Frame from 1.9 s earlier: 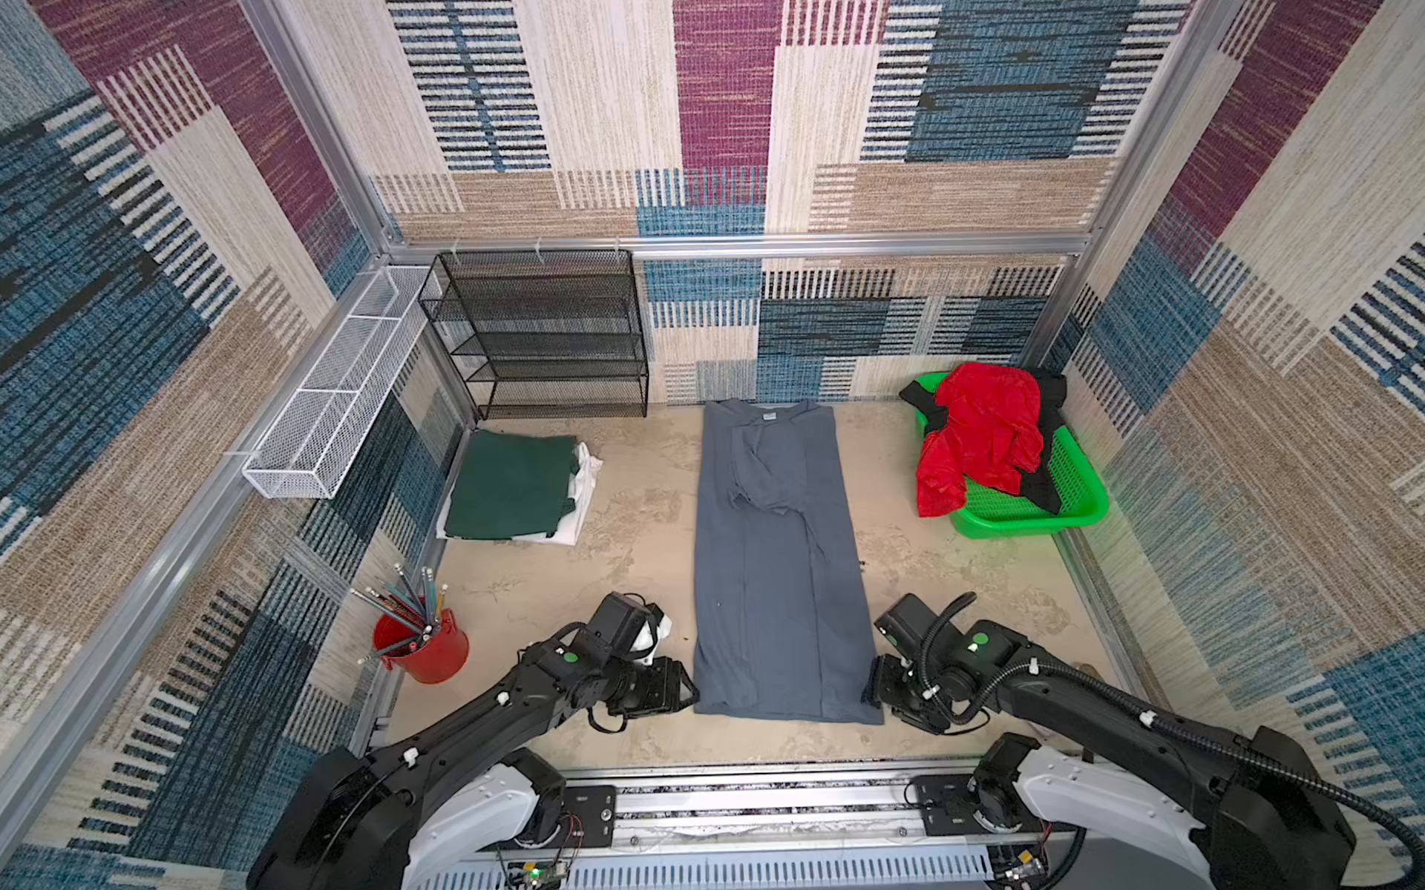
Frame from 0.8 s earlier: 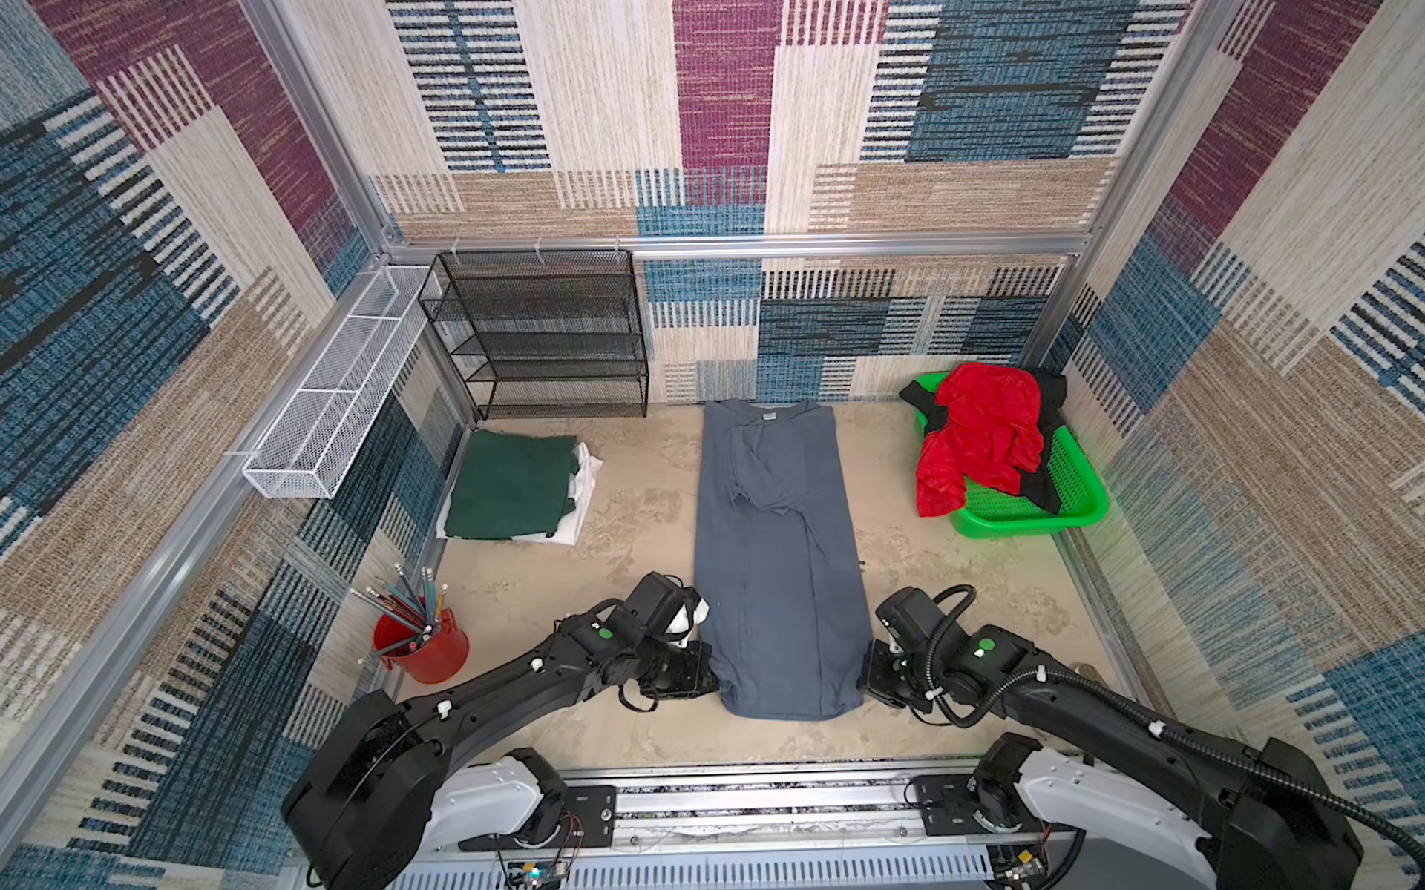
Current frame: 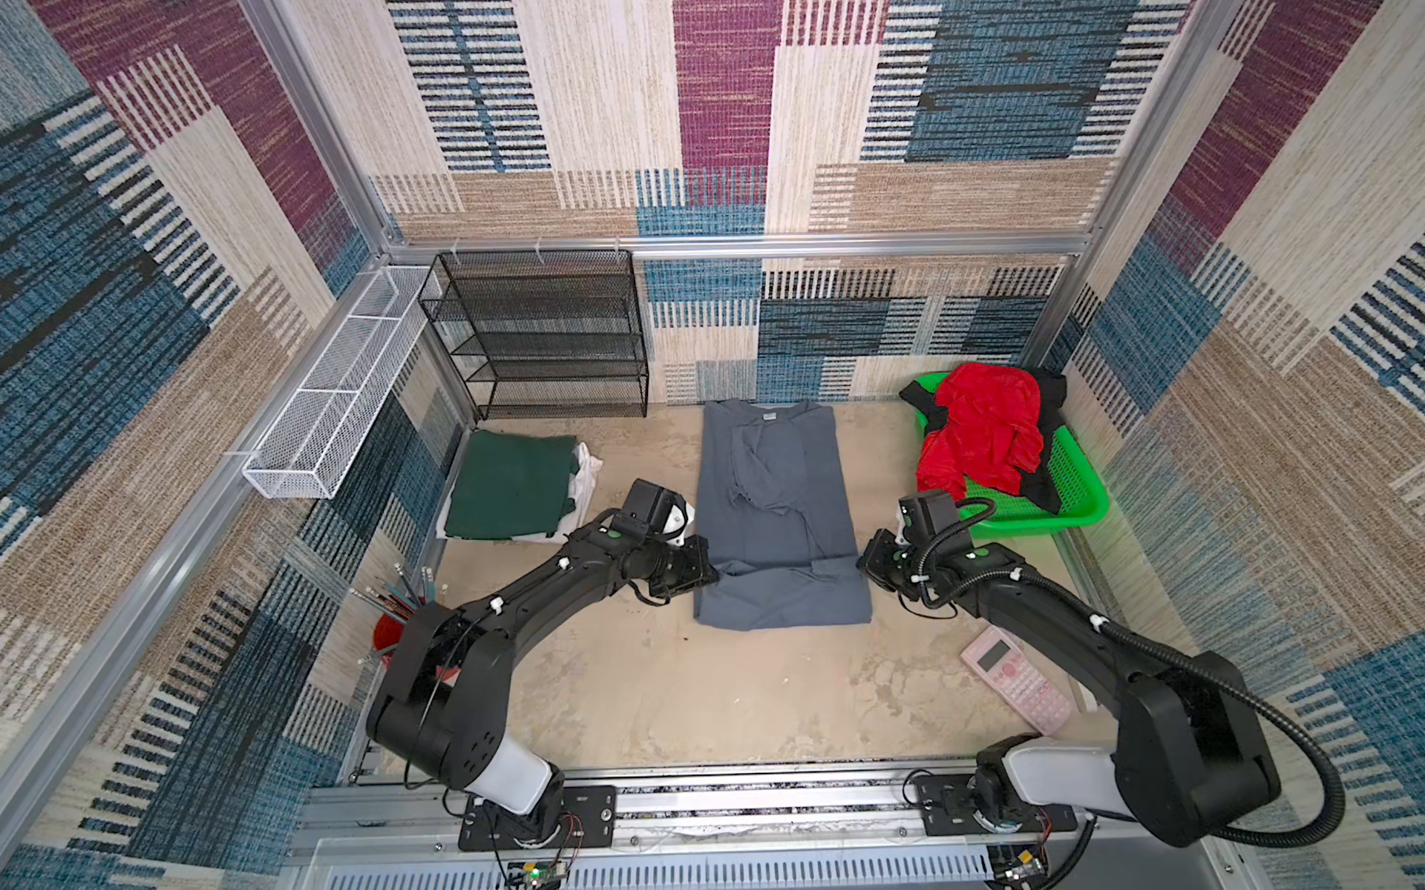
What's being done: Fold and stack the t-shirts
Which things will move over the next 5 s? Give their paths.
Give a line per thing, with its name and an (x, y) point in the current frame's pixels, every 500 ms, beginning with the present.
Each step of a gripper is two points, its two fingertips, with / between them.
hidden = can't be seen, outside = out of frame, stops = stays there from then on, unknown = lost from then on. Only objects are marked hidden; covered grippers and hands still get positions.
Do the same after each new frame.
grey t-shirt: (777, 518) (777, 503) (775, 500) (775, 498) (775, 498) (775, 498) (775, 498) (779, 498) (786, 509) (790, 527) (790, 547)
left gripper: (719, 578)/(715, 570) (719, 514)/(715, 507) (716, 494)/(711, 486) (709, 496)/(704, 480) (690, 550)/(686, 530) (699, 570)/(691, 556) (698, 578)/(692, 570) (698, 567)/(694, 560) (710, 562)/(706, 554) stops
right gripper: (857, 567)/(862, 558) (853, 512)/(857, 505) (838, 487)/(844, 478) (842, 505)/(851, 489) (851, 556)/(862, 536) (846, 566)/(857, 553) (844, 574)/(853, 566) (851, 581)/(859, 573) (857, 580)/(864, 572) (864, 577)/(871, 570) (877, 575)/(884, 566)

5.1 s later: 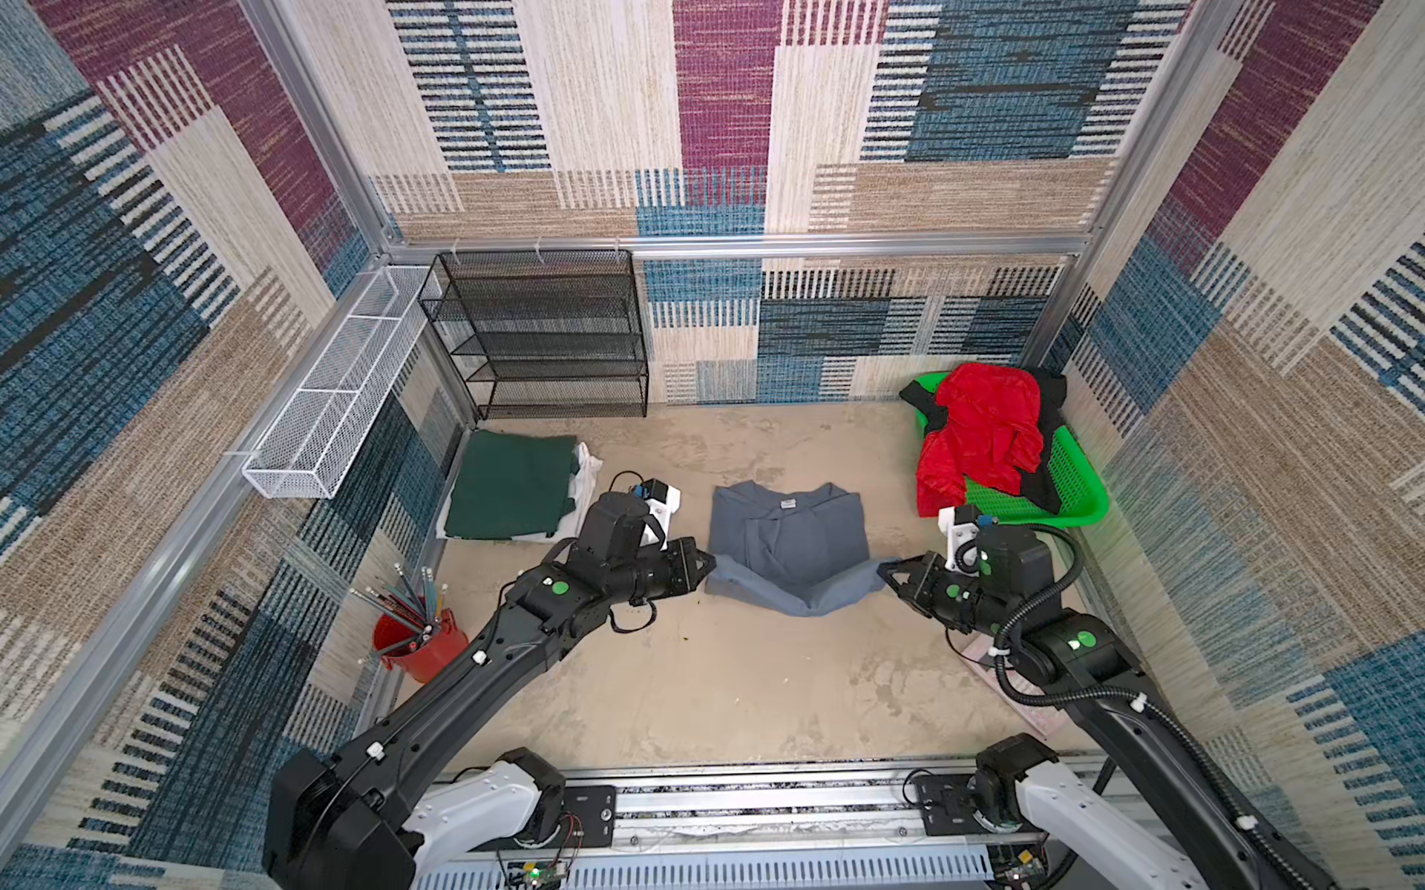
grey t-shirt: (790, 547) (790, 547) (790, 545) (792, 542) (790, 538) (788, 536) (788, 536) (787, 535) (762, 525) (721, 510) (650, 496)
left gripper: (715, 565)/(710, 556) (710, 545)/(706, 538) (712, 516)/(708, 507) (719, 498)/(715, 491) (718, 472)/(710, 451) (710, 498)/(698, 471) (714, 530)/(704, 508) (718, 536)/(709, 524) (706, 501)/(695, 498) (692, 467)/(679, 467) (646, 445)/(632, 445)
right gripper: (877, 572)/(884, 563) (868, 552)/(875, 543) (868, 525)/(873, 516) (860, 508)/(864, 501) (842, 485)/(856, 465) (854, 494)/(869, 466) (864, 514)/(881, 488) (868, 527)/(889, 506) (872, 543)/(891, 523) stops

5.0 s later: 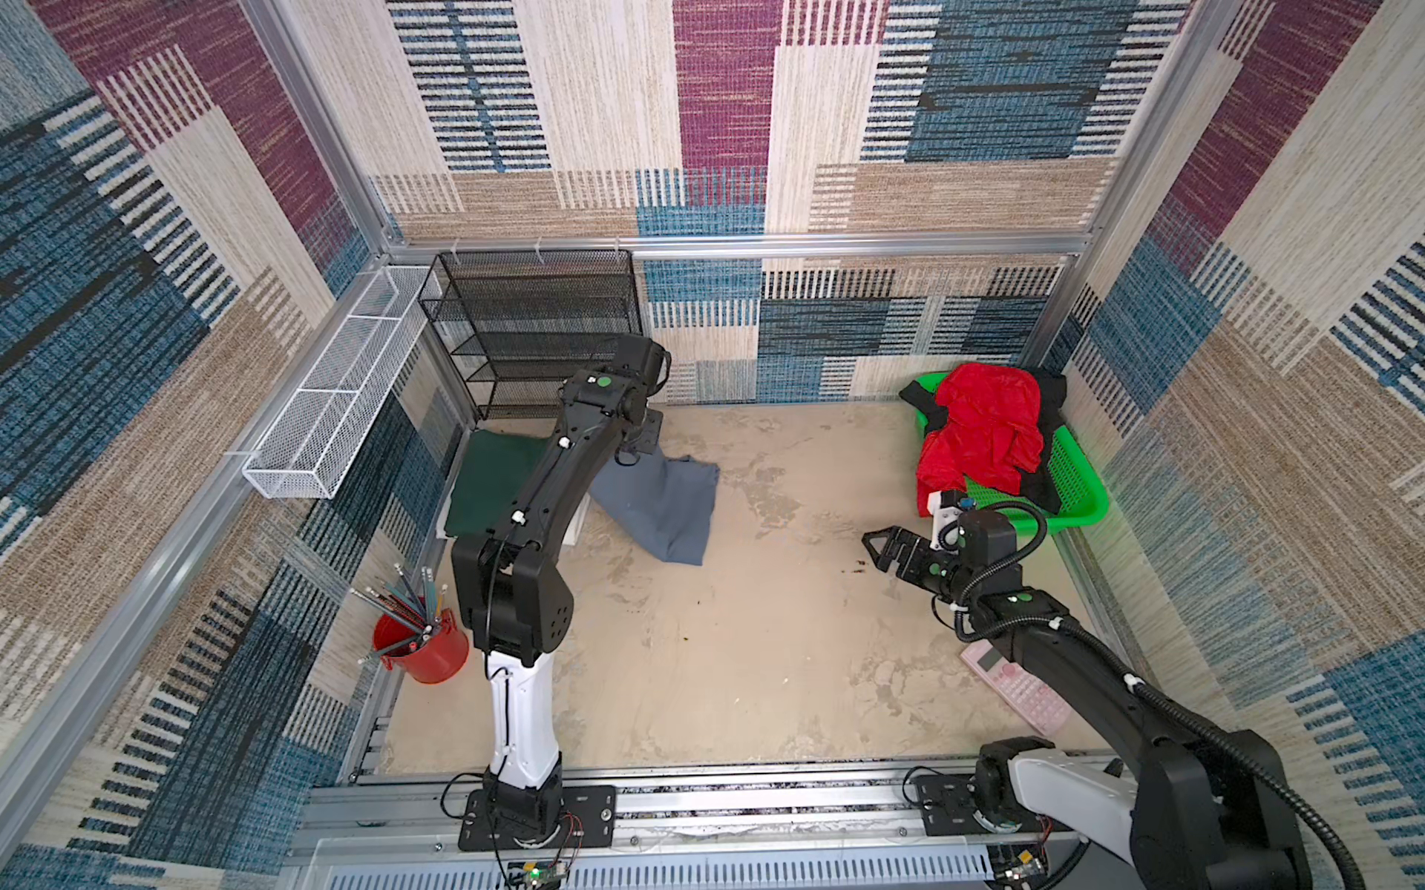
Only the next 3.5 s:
grey t-shirt: (650, 496) (588, 476) (550, 461) (512, 478) stops
left gripper: (646, 445)/(632, 445) (579, 427)/(566, 427) (528, 407)/(514, 407) (512, 429)/(490, 429) (539, 441)/(512, 441) (601, 521)/(574, 516) (606, 561)/(534, 561) (586, 534)/(519, 541)
right gripper: (864, 543)/(886, 527) (857, 550)/(877, 532) (855, 543)/(877, 527) (855, 538)/(877, 523) (857, 538)/(877, 523) (897, 536)/(899, 505) (908, 561)/(922, 527) (920, 565)/(937, 523)

